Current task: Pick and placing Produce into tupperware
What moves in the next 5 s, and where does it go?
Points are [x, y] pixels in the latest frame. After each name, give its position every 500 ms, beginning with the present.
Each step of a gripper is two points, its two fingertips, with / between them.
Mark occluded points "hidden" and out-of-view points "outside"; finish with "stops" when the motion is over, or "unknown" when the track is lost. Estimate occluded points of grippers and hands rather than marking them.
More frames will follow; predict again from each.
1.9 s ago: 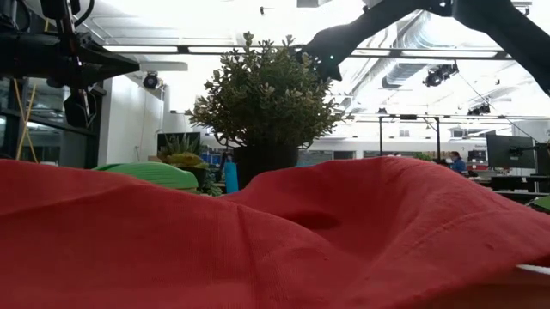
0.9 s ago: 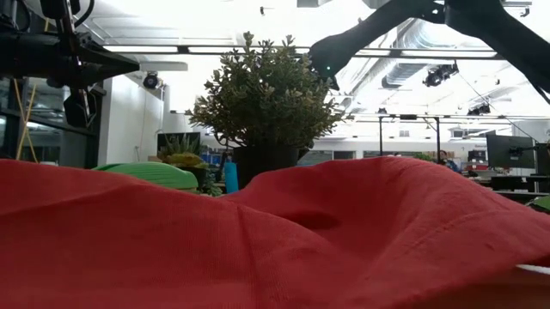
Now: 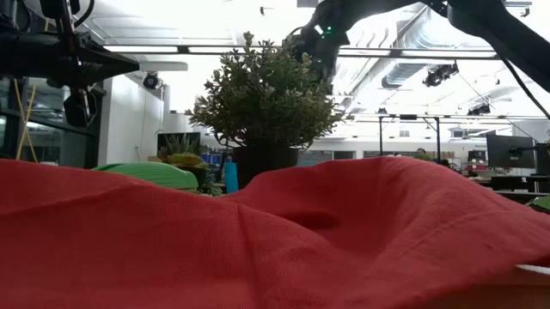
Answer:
robot's left gripper: [137, 67]/[137, 67] [137, 66]/[137, 66] [136, 65]/[136, 65] [136, 65]/[136, 65] [133, 61]/[133, 61] [130, 59]/[130, 59] [129, 59]/[129, 59] [125, 57]/[125, 57] [121, 55]/[121, 55] stops
robot's right gripper: [310, 121]/[313, 129] [322, 113]/[324, 119] [361, 97]/[364, 104] [396, 88]/[403, 100] [398, 65]/[412, 84] [457, 56]/[480, 73] outside outside outside outside outside

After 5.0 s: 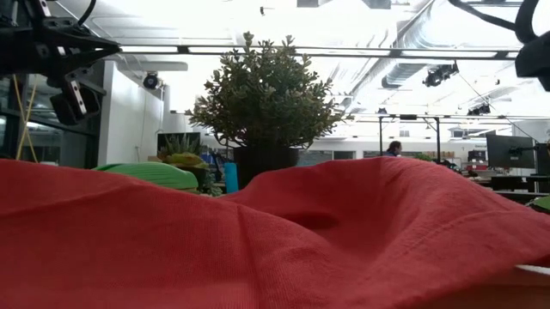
orange toy vegetable: hidden hidden hidden hidden hidden [543, 70] [492, 53] [433, 59] [382, 71] [358, 79] hidden
robot's left gripper: [120, 55]/[120, 54] [117, 54]/[117, 53] [117, 54]/[117, 54] [118, 54]/[118, 54] [118, 54]/[118, 54] [118, 54]/[118, 54] [118, 54]/[118, 54] [121, 55]/[121, 55] [128, 58]/[128, 58] [135, 64]/[135, 64] [137, 68]/[137, 68]
robot's right gripper: outside outside outside outside outside outside [484, 64]/[510, 75] [412, 66]/[429, 77] [376, 78]/[387, 88] [349, 84]/[357, 94] [328, 85]/[334, 96]

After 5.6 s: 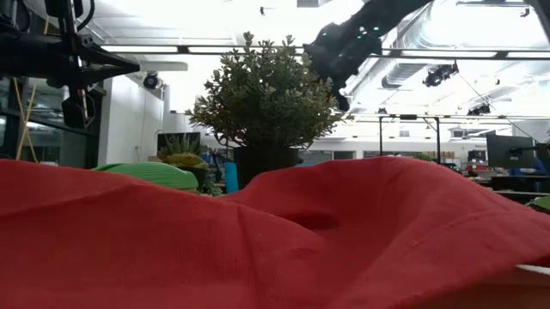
robot's left gripper: [137, 69]/[137, 69] [138, 69]/[138, 69] [138, 69]/[138, 69] [138, 69]/[138, 69] [138, 69]/[138, 69] [137, 67]/[137, 67] [135, 63]/[135, 63] [131, 59]/[131, 59] [124, 56]/[124, 56] [110, 14]/[106, 3] [137, 16]/[134, 6]
robot's right gripper: [302, 105]/[307, 113] [291, 116]/[295, 122] [283, 152]/[287, 156] [282, 167]/[286, 170] [280, 166]/[287, 171] [280, 134]/[287, 140] [331, 120]/[338, 124] [379, 129]/[389, 134] [404, 122]/[419, 131] [421, 121]/[436, 129] [429, 125]/[443, 130]

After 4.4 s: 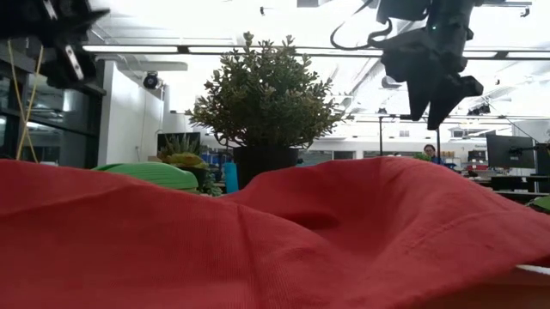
robot's left gripper: [108, 20]/[104, 9] [134, 5]/outside [123, 23]/[119, 11] [122, 21]/[123, 14] [155, 83]/[159, 79] [157, 106]/[179, 97] [149, 141]/[174, 139] [140, 166]/[174, 168] [144, 187]/[177, 195] [146, 187]/[177, 197] [130, 206]/[159, 218]
robot's right gripper: [417, 121]/[432, 129] [424, 123]/[439, 129] [453, 129]/[461, 131] [452, 127]/[455, 128] [448, 117]/[448, 120] [441, 110]/[440, 115] [439, 110]/[438, 115] [438, 109]/[437, 114] stops

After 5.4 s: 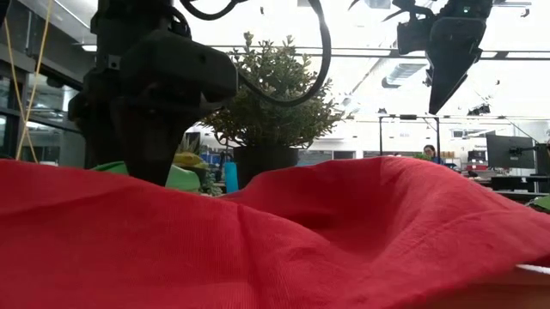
green toy corn in husk: [149, 179] [151, 179] [154, 179] [184, 148] [244, 73] hidden hidden hidden hidden hidden hidden
robot's left gripper: [133, 207]/[156, 217] [138, 207]/[157, 215] [144, 210]/[163, 215] [162, 193]/[184, 194] [226, 130]/[254, 112] [272, 71]/[304, 39] outside outside outside outside outside
robot's right gripper: [434, 108]/[433, 114] [434, 108]/[433, 114] [434, 108]/[433, 114] [431, 108]/[431, 113] [430, 107]/[430, 113] [430, 107]/[430, 113] [430, 107]/[430, 113] [430, 107]/[430, 113] [427, 106]/[428, 112] [422, 105]/[426, 112] [419, 104]/[424, 111]

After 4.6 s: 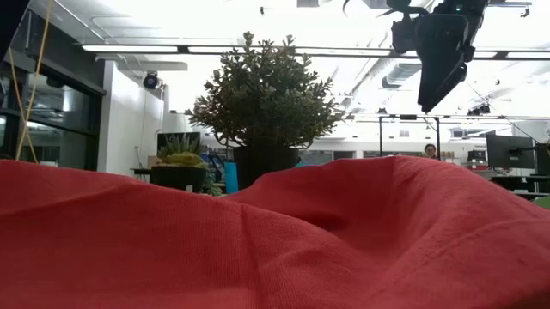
green toy corn in husk: hidden hidden hidden [242, 19] [240, 25] [237, 35] hidden hidden hidden hidden hidden
robot's left gripper: outside outside [246, 3]/outside [236, 23]/[244, 14] [228, 36]/[236, 30] [227, 44]/[236, 39] [238, 78]/[245, 75] [249, 101]/[256, 98] [259, 112]/[266, 110] [260, 128]/[267, 125] [259, 142]/[265, 138]
robot's right gripper: [422, 105]/[426, 112] [419, 104]/[424, 111] [416, 103]/[422, 111] [412, 103]/[420, 110] [409, 103]/[418, 110] [404, 105]/[414, 112] [402, 105]/[413, 112] stops

